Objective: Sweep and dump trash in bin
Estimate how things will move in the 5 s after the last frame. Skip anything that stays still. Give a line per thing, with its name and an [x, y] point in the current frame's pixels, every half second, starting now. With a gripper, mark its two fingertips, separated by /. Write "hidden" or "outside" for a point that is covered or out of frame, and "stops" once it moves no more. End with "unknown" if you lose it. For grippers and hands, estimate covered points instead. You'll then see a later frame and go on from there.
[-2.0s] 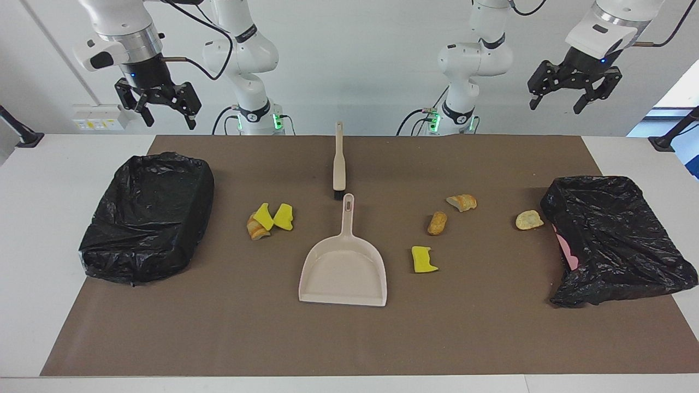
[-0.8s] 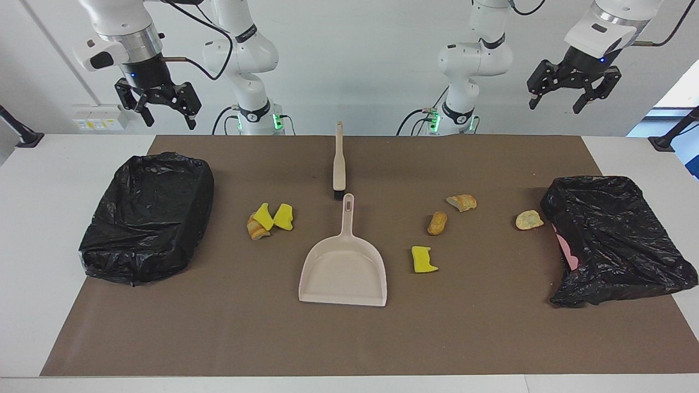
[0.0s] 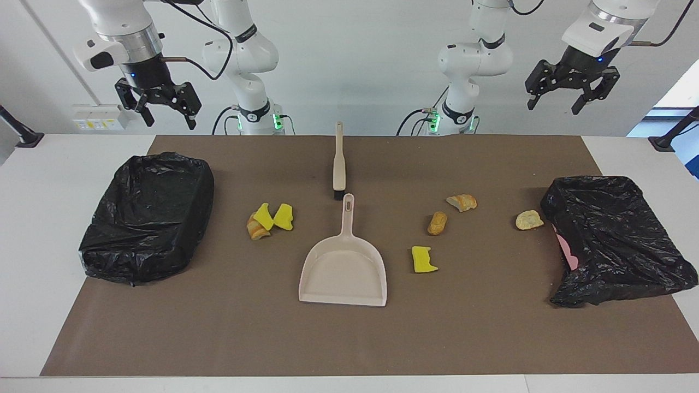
beige hand brush: [340, 164] [340, 164] [340, 164] [340, 164] [340, 164] [340, 164] [340, 164] [340, 164] [340, 164] [348, 159] [385, 156]
robot's left gripper: [533, 107]/[575, 111] [521, 107]/[562, 112] [461, 104]/[500, 110] [387, 111]/[420, 117] [352, 119]/[381, 123] [331, 131]/[357, 135] [330, 133]/[355, 138] [328, 140]/[352, 143] [336, 143]/[343, 144] [346, 135]/[353, 136] [375, 125]/[382, 124]
robot's right gripper: [153, 124]/[192, 127] [153, 124]/[192, 127] [153, 124]/[192, 127] [153, 124]/[192, 127] [153, 124]/[192, 127] [153, 124]/[192, 127] [153, 124]/[192, 127] [153, 124]/[192, 127] [153, 124]/[192, 127] [155, 123]/[194, 126] [175, 127]/[214, 128]

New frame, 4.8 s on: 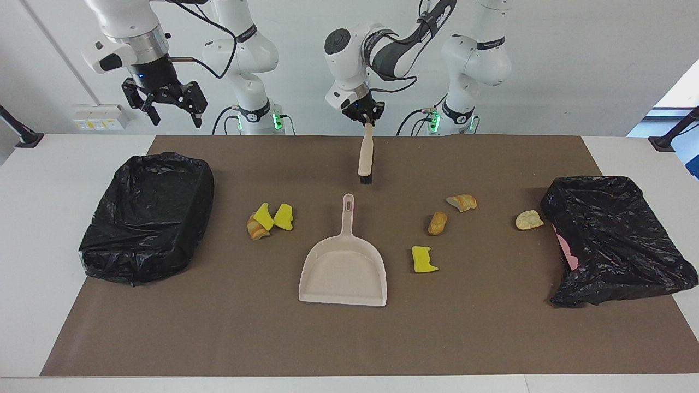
beige hand brush: [367, 151] [413, 166] [463, 182] [513, 198] [532, 202] [526, 205] [494, 208] [491, 201] [517, 195] [533, 189] [529, 187]
beige dustpan: [343, 263] [343, 263] [343, 263] [343, 263] [343, 263] [343, 263] [348, 269] [349, 249] [345, 228] [349, 218] [353, 216]
robot's left gripper: [365, 125]/[373, 125] [400, 135]/[407, 133] [449, 156]/[456, 152] [490, 174]/[498, 170] [509, 178]/[517, 174] [509, 179]/[517, 176] [480, 180]/[488, 178] [472, 175]/[480, 173] [497, 164]/[505, 161] [514, 162]/[522, 158] [507, 158]/[514, 154]
robot's right gripper: [159, 123]/[198, 125] [229, 150]/[266, 151] [277, 192]/[310, 195] [324, 199]/[355, 202] [335, 211]/[365, 213] [334, 214]/[359, 215] [342, 217]/[352, 217] [307, 206]/[317, 201] [293, 211]/[297, 202] [306, 207]/[307, 198] [306, 209]/[308, 201]

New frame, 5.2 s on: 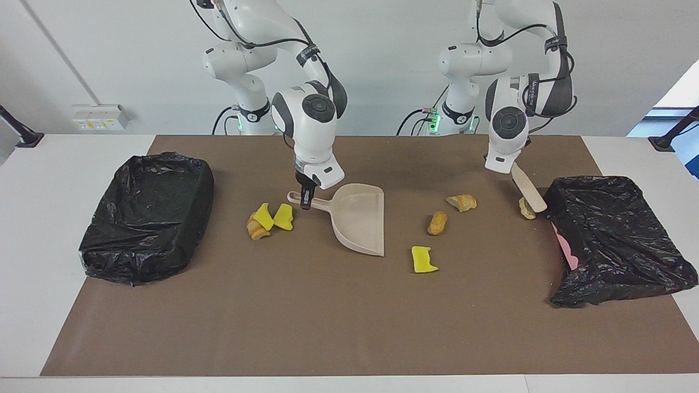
beige hand brush: [526, 187] [492, 188] [451, 191] [435, 194] [408, 195] [384, 188] [396, 182] [410, 171] [409, 172] [400, 186] [385, 192]
pale bread piece: [528, 209] [495, 213] [449, 218] [431, 222] [403, 224] [395, 220] [391, 219] [391, 219] [391, 219] [389, 221] [376, 226]
croissant piece: [462, 202] [462, 202] [432, 202] [420, 202] [404, 202] [394, 195] [397, 194] [400, 194] [401, 194] [392, 201] [372, 206]
golden-brown bread roll: [437, 223] [437, 223] [433, 223] [415, 225] [387, 228] [378, 230] [375, 230] [374, 229] [374, 228] [372, 229] [360, 233]
robot's left gripper: [503, 158]/[510, 155] [473, 163]/[480, 160] [438, 165]/[446, 164] [424, 169]/[431, 168] [395, 170]/[403, 170] [367, 158]/[374, 159] [385, 157]/[392, 157] [396, 144]/[403, 141] [382, 156]/[387, 152] [377, 166]/[383, 163] [371, 169]/[378, 168]

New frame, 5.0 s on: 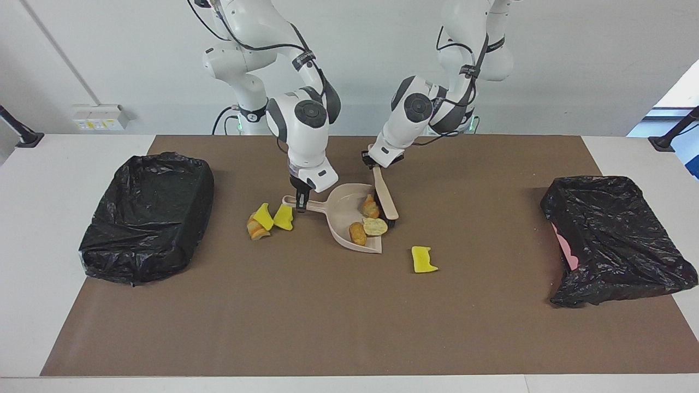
beige hand brush: [383, 192] [367, 183] [403, 197] [449, 230] [448, 238] [434, 240] [400, 216] [407, 209] [418, 204] [414, 191] [387, 169]
beige dustpan: [348, 215] [348, 215] [348, 215] [350, 218] [354, 218] [359, 218] [359, 218] [359, 218] [353, 219] [315, 213] [244, 191]
pale bread piece: [375, 226] [357, 221] [364, 224] [365, 227] [367, 229] [371, 229] [357, 219] [353, 217] [347, 218] [309, 212] [238, 189]
croissant piece: [370, 206] [350, 202] [352, 203] [355, 206] [360, 206] [364, 206] [364, 203] [364, 203] [358, 203] [322, 197] [257, 175]
golden-brown bread roll: [358, 234] [347, 233] [348, 233] [347, 235] [349, 235] [352, 235] [352, 233] [352, 233] [345, 233] [305, 228] [230, 208]
yellow sponge piece: [423, 260] [423, 260] [423, 260] [423, 260] [414, 256] [404, 251] [371, 231] [372, 231] [368, 232] [330, 227] [258, 207]
robot's left gripper: [370, 168]/[377, 168] [356, 157]/[364, 157] [394, 168]/[402, 168] [448, 200]/[457, 200] [469, 226]/[479, 228] [451, 215]/[458, 218] [417, 193]/[424, 197] [418, 179]/[425, 183] [422, 174]/[430, 175] [406, 165]/[414, 165] [379, 143]/[386, 143]
robot's right gripper: [301, 212]/[302, 203] [301, 211]/[302, 203] [301, 211]/[302, 203] [302, 209]/[305, 201] [312, 204]/[315, 197] [312, 204]/[315, 196] [312, 204]/[315, 196] [312, 204]/[315, 197] [309, 205]/[312, 197] [266, 199]/[271, 191] [187, 168]/[194, 160]

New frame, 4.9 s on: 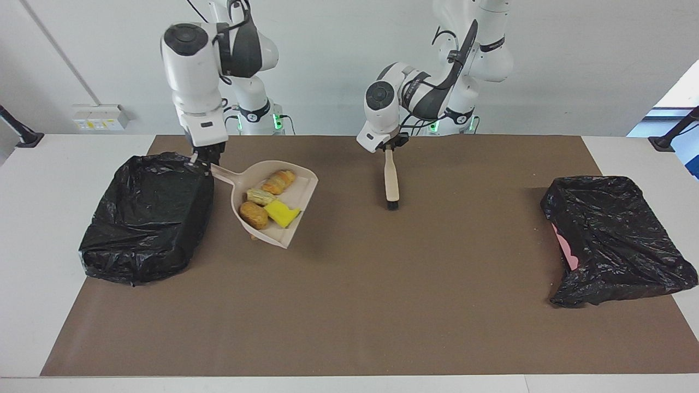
beige hand brush: [391, 175] [379, 157] stops
beige dustpan: [268, 198] [180, 175] [135, 175] [124, 177] [120, 177] [113, 177] [104, 175] [98, 164] [131, 149] [199, 179] [268, 209]
pale bread piece: [261, 196] [174, 172] [129, 172] [132, 180] [142, 183] [142, 186] [146, 197] [154, 225] [149, 239] stops
croissant piece: [278, 182] [198, 160] [154, 162] [152, 167] [148, 166] [146, 168] [151, 176] [162, 188] stops
golden-brown bread roll: [253, 215] [165, 191] [121, 189] [137, 199] [166, 200] stops
yellow sponge piece: [282, 214] [195, 190] [150, 190] [161, 196] [178, 191] stops
robot's left gripper: [384, 150]/[391, 150] [371, 134]/[377, 134] [371, 134]/[378, 133] [362, 134]/[383, 133] [367, 151]/[395, 151] [405, 158]/[439, 159] [451, 143]/[489, 145] [487, 136]/[527, 138] [519, 128]/[560, 131] [528, 121]/[568, 124] [530, 120]/[570, 123]
robot's right gripper: [210, 178]/[216, 170] [114, 150]/[122, 142] [62, 144]/[71, 137] [57, 154]/[63, 145] [52, 160]/[56, 151] [40, 157]/[44, 148] [32, 154]/[36, 144] [22, 132]/[27, 123] [61, 104]/[69, 96] [143, 125]/[155, 121] [236, 158]/[247, 156]

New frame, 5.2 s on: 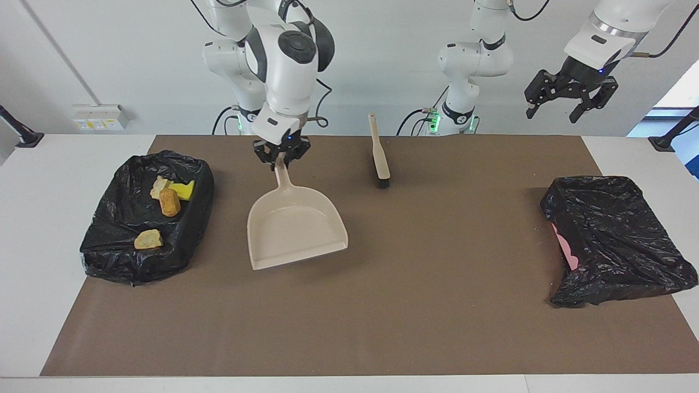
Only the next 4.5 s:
beige dustpan: [295, 221] [346, 253] [381, 267] [395, 272] stops
robot's left gripper: [532, 116]/[572, 120] [532, 113]/[573, 117] [532, 112]/[572, 116] [532, 112]/[572, 115] [532, 112]/[573, 115] [532, 112]/[573, 115] [532, 112]/[573, 115] [532, 112]/[572, 115] [531, 111]/[571, 115] [479, 124]/[520, 130]
robot's right gripper: [270, 168]/[281, 167] [332, 200]/[343, 199] [376, 216]/[386, 216] [380, 221]/[390, 221] [370, 213]/[397, 210] [363, 156]/[393, 153] [359, 122]/[386, 118] [358, 128]/[383, 122] [363, 135]/[386, 128] [368, 135]/[380, 132]

